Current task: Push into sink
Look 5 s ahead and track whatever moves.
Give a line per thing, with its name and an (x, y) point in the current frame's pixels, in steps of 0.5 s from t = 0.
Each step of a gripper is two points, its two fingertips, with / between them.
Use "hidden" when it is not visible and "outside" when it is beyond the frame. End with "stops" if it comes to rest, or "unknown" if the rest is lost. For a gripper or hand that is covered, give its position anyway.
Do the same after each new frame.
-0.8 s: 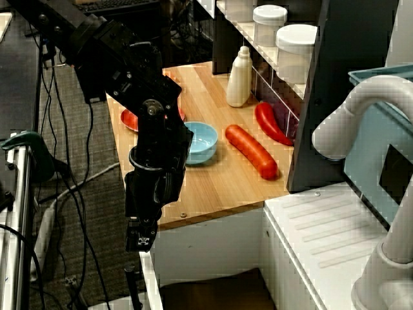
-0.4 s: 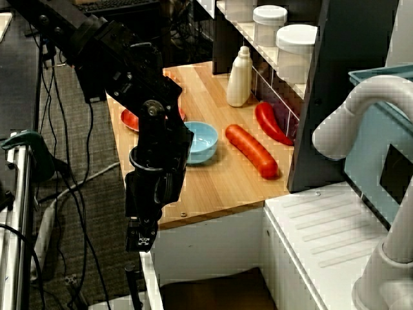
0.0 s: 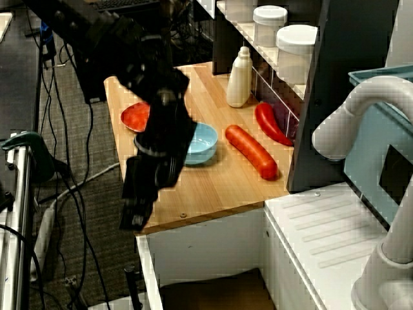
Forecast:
light blue bowl: (192, 142) (192, 142) (192, 142) (192, 142) (192, 141) (199, 148) (201, 150) (201, 150) (202, 152) (204, 155) (211, 167)
black robot gripper: (139, 215)/(139, 208) (145, 143)/(146, 137) (161, 111)/(160, 106) (175, 111)/(173, 106) (186, 128)/(184, 122) (195, 140)/(193, 134) (197, 143)/(195, 138) (198, 145)/(196, 139) (199, 147)/(198, 142) (202, 151)/(201, 146) (208, 163)/(206, 158)

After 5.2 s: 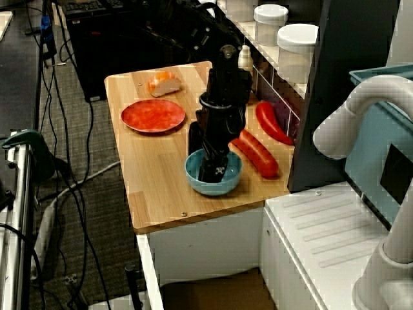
light blue bowl: (214, 172) (217, 186) (219, 200) (218, 287) (243, 303) (253, 309) stops
black robot gripper: (210, 168)/(208, 162) (211, 182)/(210, 177) (209, 197)/(208, 191) (210, 213)/(209, 206) (209, 217)/(209, 210) stops

